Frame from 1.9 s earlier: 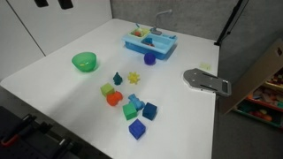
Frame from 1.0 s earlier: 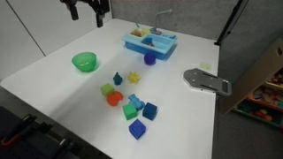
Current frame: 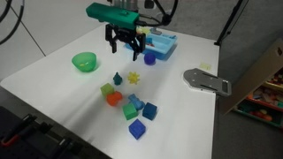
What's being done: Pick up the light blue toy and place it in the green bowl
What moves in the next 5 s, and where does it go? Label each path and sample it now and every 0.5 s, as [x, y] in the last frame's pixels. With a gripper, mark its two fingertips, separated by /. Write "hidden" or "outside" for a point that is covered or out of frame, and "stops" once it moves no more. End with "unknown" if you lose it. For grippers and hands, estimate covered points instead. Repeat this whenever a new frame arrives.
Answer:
light blue toy: [137, 102] [137, 102] [137, 102] [137, 102] [137, 102] [137, 102] [137, 102] [137, 103] [137, 103] [137, 101] [134, 89]
gripper: [134, 60]/[115, 53] [142, 73]/[124, 67] [144, 74]/[126, 69] [144, 87]/[127, 83] [143, 96]/[126, 93] [141, 101]/[125, 99] [142, 97]/[126, 96] [141, 97]/[125, 97] [139, 99]/[129, 99] [137, 98]/[131, 97] [136, 85]/[129, 85]

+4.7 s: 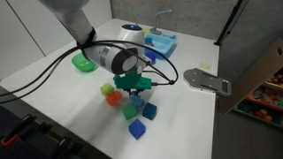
light blue toy: [137, 100] [132, 83] [121, 71] [118, 69] [112, 65] [101, 55] [92, 55] [84, 56] [88, 59] stops
gripper: [137, 95]/[131, 95] [133, 79]/[126, 79] [120, 65]/[114, 66] [119, 65]/[112, 66] [111, 62]/[105, 63] [101, 51]/[95, 52] [92, 50]/[86, 50] [84, 52]/[78, 51] [86, 48]/[73, 48] [94, 41]/[80, 40] [99, 41]/[84, 39]

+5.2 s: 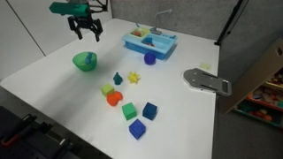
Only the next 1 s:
gripper: [98, 42]/[82, 40] [89, 38]/[71, 35] [77, 20]/[55, 18]

